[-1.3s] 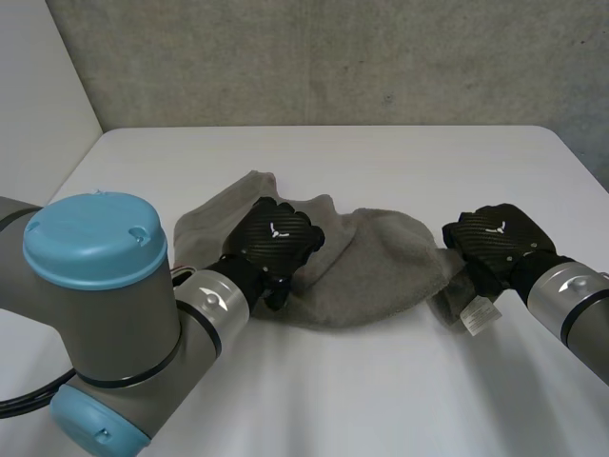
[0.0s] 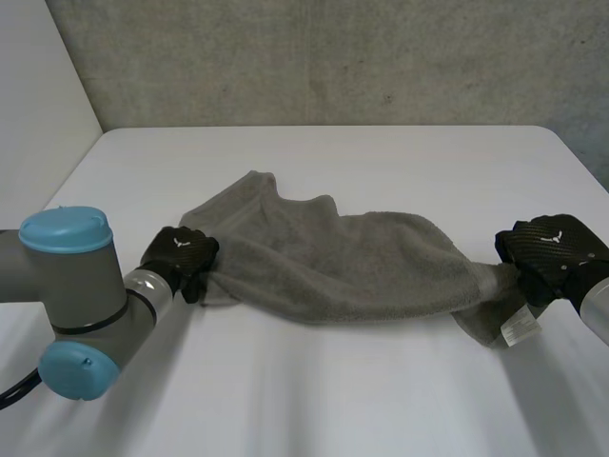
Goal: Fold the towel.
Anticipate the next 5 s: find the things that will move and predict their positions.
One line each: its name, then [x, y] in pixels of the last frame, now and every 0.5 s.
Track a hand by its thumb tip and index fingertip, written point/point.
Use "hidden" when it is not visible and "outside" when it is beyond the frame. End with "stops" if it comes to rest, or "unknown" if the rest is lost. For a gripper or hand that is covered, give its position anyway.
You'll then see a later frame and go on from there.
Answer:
gray towel: [347, 264] [334, 276] [320, 288] [310, 296] [308, 287] [300, 278] [304, 276] [304, 276] [304, 276] [312, 238] [310, 224]
left hand: [194, 296]/[212, 259] [180, 280]/[195, 245] [166, 263]/[178, 232] [155, 250]/[165, 221] [158, 249]/[168, 221] [168, 245]/[177, 218] [182, 239]/[191, 215] [184, 241]/[193, 217] [187, 244]/[195, 219] [173, 204]/[181, 175] [176, 172]/[184, 147]
right hand: [531, 297]/[504, 257] [497, 330]/[461, 284] [463, 363]/[418, 310] [439, 385]/[390, 331] [441, 327]/[404, 291] [428, 257]/[403, 215] [450, 260]/[425, 214] [445, 288]/[416, 249] [422, 318]/[393, 274] [463, 200]/[439, 162] [474, 146]/[452, 115]

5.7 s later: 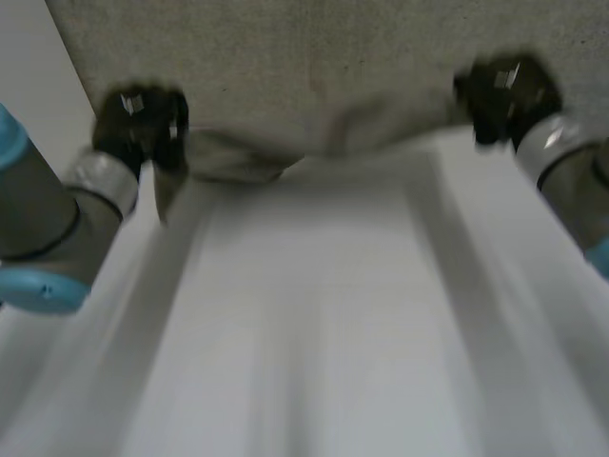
gray towel: [304, 145] [333, 239] [334, 246] [334, 250] [334, 250] [334, 250] [334, 250] [340, 241] [347, 230] [355, 218] [354, 266]
left hand: [174, 169]/[182, 140] [162, 269]/[176, 240] [197, 262]/[215, 216] [217, 268]/[243, 191] [213, 298]/[232, 216] [230, 295]/[237, 214] [236, 294]/[237, 224] [198, 270]/[203, 211] [150, 239]/[161, 191] [103, 208]/[119, 171] [121, 262]/[140, 231]
right hand: [483, 140]/[462, 103] [516, 265]/[486, 222] [495, 264]/[475, 219] [480, 259]/[461, 200] [486, 249]/[456, 193] [479, 239]/[453, 200] [490, 249]/[463, 213] [524, 241]/[497, 203] [563, 227]/[535, 188] [602, 213]/[573, 172] [600, 278]/[559, 245]

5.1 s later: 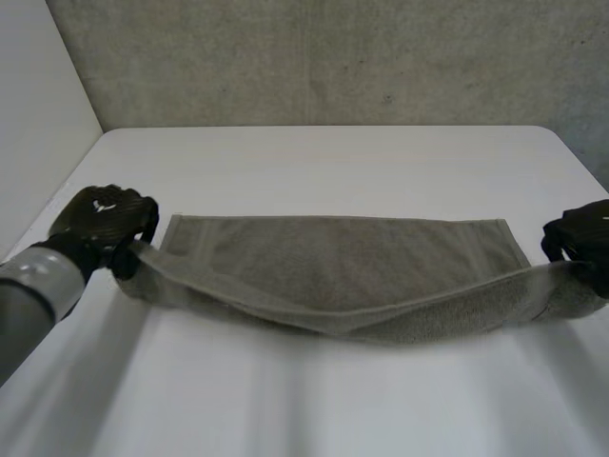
gray towel: [354, 276] [349, 256] [349, 263] [349, 263] [374, 264] [429, 278] [376, 275] [376, 275] [338, 276] [319, 280] [322, 282]
left hand: [125, 273]/[145, 243] [175, 229]/[191, 193] [177, 246]/[192, 169] [181, 276]/[196, 180] [186, 280]/[198, 183] [189, 271]/[201, 172] [221, 262]/[237, 161] [281, 290]/[300, 197] [276, 314]/[295, 219] [206, 274]/[202, 174] [279, 287]/[289, 187]
right hand: [599, 290]/[556, 259] [525, 221]/[506, 195] [510, 226]/[489, 159] [515, 306]/[486, 244] [549, 296]/[528, 259] outside [345, 313]/[310, 262] [456, 327]/[425, 283] [395, 281]/[366, 232] [294, 331]/[260, 292] [362, 304]/[329, 222]

